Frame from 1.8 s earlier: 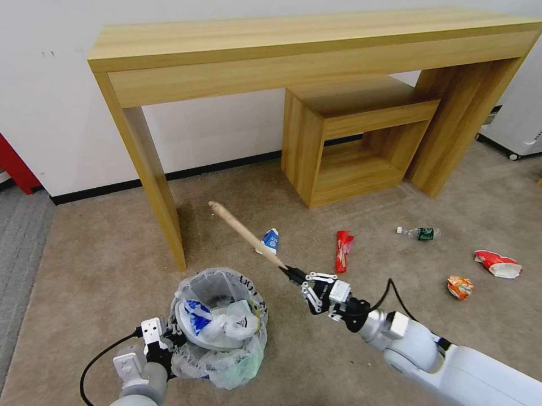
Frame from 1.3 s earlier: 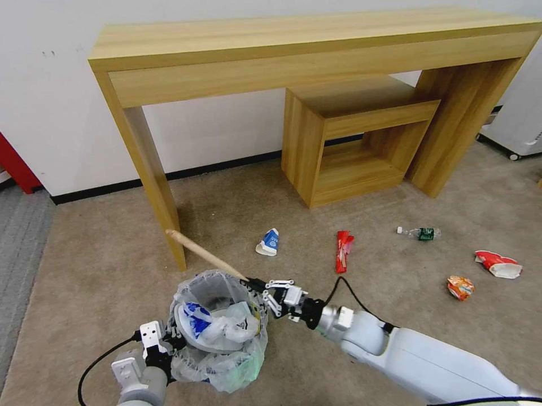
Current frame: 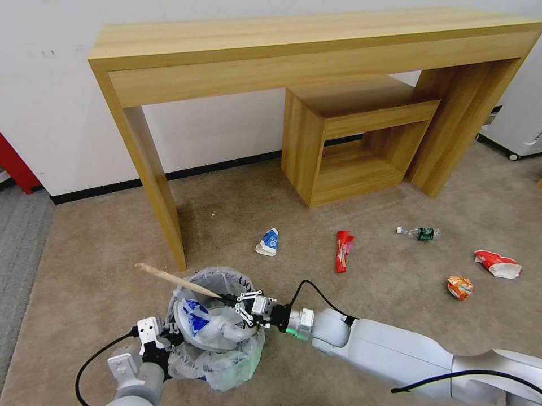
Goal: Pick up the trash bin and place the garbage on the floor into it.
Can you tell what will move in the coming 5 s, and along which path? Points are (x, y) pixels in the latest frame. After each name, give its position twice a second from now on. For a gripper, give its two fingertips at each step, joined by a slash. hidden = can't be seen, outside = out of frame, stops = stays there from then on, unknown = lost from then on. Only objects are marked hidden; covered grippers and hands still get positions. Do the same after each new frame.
trash bin with plastic liner: (215, 328) (215, 327) (211, 327) (210, 327) (209, 326) (210, 326) (208, 332) stops
long tan stick: (180, 282) (186, 294) (184, 299) (181, 296) (180, 294) (180, 294) (178, 300) (178, 302) stops
crushed blue and white paper cup: (268, 243) (268, 243) (268, 243) (268, 243) (268, 243) (268, 243) (268, 244) (268, 248) (268, 254) (268, 263) (269, 273)
long red wrapper: (343, 251) (343, 251) (343, 251) (343, 251) (343, 251) (343, 251) (343, 253) (344, 257) (346, 263) (349, 272) (352, 283)
robot's left gripper: (178, 314)/(178, 314) (178, 313)/(178, 313) (174, 314)/(174, 314) (171, 312)/(172, 312) (171, 307)/(171, 307) (172, 308)/(172, 308) (169, 316)/(169, 316) (168, 318)/(168, 318) stops
robot's right gripper: (217, 298)/(217, 298) (224, 289)/(218, 304) (248, 245)/(228, 275) (370, 204)/(335, 212) (457, 225)/(413, 222) (465, 240)/(419, 236) (454, 245)/(409, 243) (450, 246)/(406, 245) (446, 246)/(402, 247) (444, 246)/(400, 247) (439, 244)/(397, 246)

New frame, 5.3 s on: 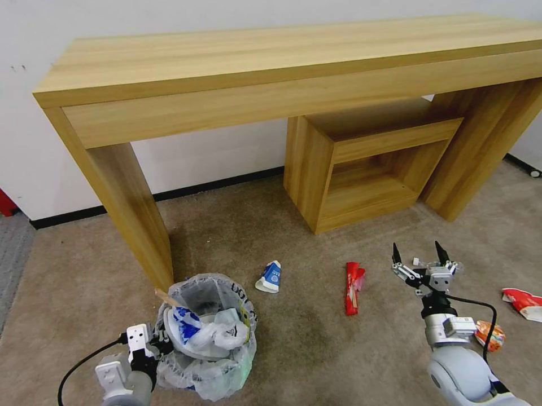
crushed blue and white paper cup: (269, 277) (269, 277) (269, 277) (269, 277) (269, 277) (269, 277) (270, 277) (273, 276) (276, 270) (297, 244) (254, 252)
robot's right gripper: (436, 244)/(394, 246) (423, 246)/(384, 248) (377, 253)/(345, 249) (334, 274)/(306, 263) (291, 273)/(266, 261) (282, 277)/(258, 268) (280, 281)/(258, 274) (280, 279)/(270, 277) (272, 280)/(271, 280) (293, 253)/(293, 253) (267, 250)/(267, 250)

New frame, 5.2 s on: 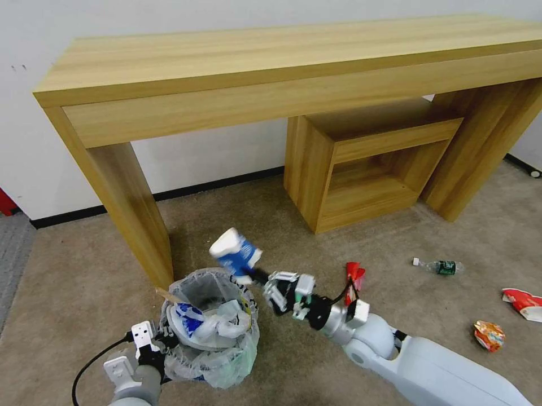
crushed blue and white paper cup: (236, 255) (218, 291) (216, 297) (216, 304) (221, 310) (221, 311) (219, 313) stops
long red wrapper: (353, 288) (353, 288) (353, 288) (353, 288) (353, 288) (353, 288) (350, 287) (331, 281) (309, 276) stops
robot's right gripper: (247, 267)/(246, 268) (226, 303)/(226, 304) (224, 309)/(224, 309) (226, 299)/(216, 319) (249, 258)/(224, 286) (332, 214)/(300, 222) (394, 216)/(358, 216) (400, 221)/(363, 221) (394, 224)/(358, 223) stops

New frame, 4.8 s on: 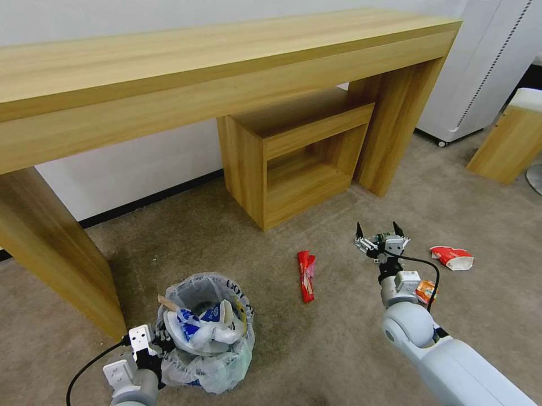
long red wrapper: (307, 275) (307, 277) (310, 293) (310, 293) (309, 296) (309, 297) (309, 297) (309, 297) (310, 296) (311, 295) (307, 259)
robot's right gripper: (394, 223)/(358, 224) (392, 226)/(357, 227) (392, 226)/(356, 227) (388, 226)/(353, 227) (382, 239)/(348, 238) (345, 292)/(315, 292) (329, 303)/(302, 306) (318, 304)/(298, 307) (312, 305)/(298, 308) (314, 309)/(313, 310) (326, 287)/(326, 287)

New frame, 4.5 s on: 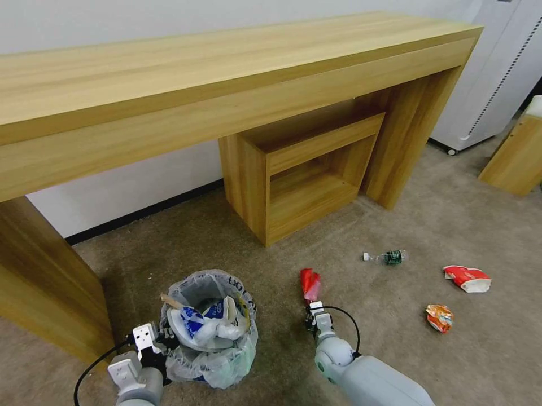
long red wrapper: (311, 295) (307, 259) (276, 224) (217, 242) (205, 276) (204, 283) (202, 291) (203, 295) (207, 299) stops
robot's right gripper: (314, 309)/(313, 310) (326, 287)/(326, 287) (275, 234)/(274, 234) (225, 270)/(225, 270) (220, 293)/(220, 293) (228, 289)/(222, 300) (239, 268)/(219, 297) (301, 218)/(270, 236) (400, 220)/(362, 222) (420, 232)/(381, 232) (424, 235)/(385, 232)

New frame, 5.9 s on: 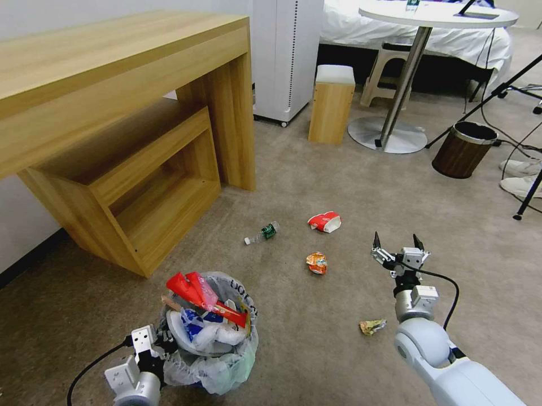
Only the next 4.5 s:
long tan stick: (182, 310) (180, 310) (180, 312) (180, 309) (179, 302) (179, 300) (182, 299) (184, 298) stops
long red wrapper: (203, 298) (201, 298) (202, 299) (202, 296) (205, 293) (206, 294) (208, 292) (210, 291) stops
crumpled yellow wrapper: (372, 327) (372, 327) (373, 330) (376, 340) stops
robot's left gripper: (170, 322)/(170, 321) (167, 322)/(167, 322) (168, 323)/(168, 323) (168, 322)/(168, 322) (168, 311)/(168, 311) (167, 310)/(167, 310) (171, 308)/(171, 308) (173, 308)/(173, 308) stops
robot's right gripper: (414, 236)/(376, 234) (410, 237)/(373, 235) (411, 237)/(373, 236) (407, 242)/(370, 240) (407, 249)/(369, 248) (404, 268)/(368, 265) (406, 332)/(370, 322) (412, 356)/(379, 340) (397, 344)/(369, 332) (381, 340)/(367, 335)

